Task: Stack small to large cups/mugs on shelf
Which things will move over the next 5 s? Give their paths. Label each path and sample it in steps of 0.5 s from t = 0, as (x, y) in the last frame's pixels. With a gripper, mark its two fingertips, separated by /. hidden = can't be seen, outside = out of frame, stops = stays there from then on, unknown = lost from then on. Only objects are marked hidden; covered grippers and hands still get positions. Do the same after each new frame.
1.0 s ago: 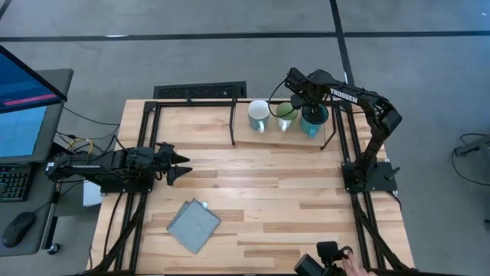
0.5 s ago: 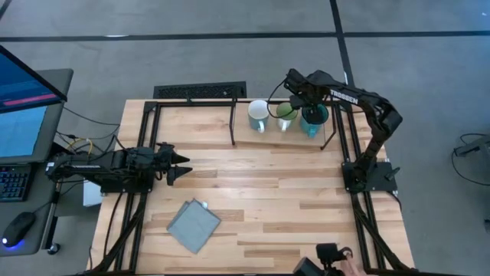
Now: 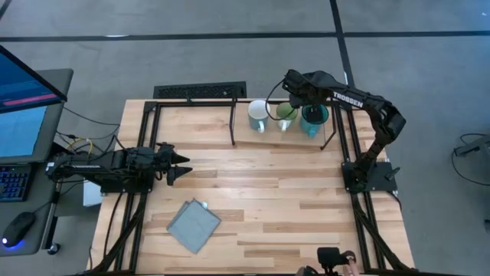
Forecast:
robot's left gripper: (190, 160)/(193, 169) (193, 156)/(194, 165) (189, 146)/(186, 156) (191, 148)/(189, 159) (184, 131)/(189, 141) (180, 124)/(187, 133) (180, 123)/(187, 132) (183, 127)/(190, 135) stops
robot's right gripper: (314, 107)/(313, 92) (293, 85)/(302, 70) (299, 114)/(299, 93) (299, 148)/(295, 130) (304, 142)/(303, 127) (316, 136)/(318, 122) (317, 134)/(321, 121) (314, 135)/(318, 123) stops

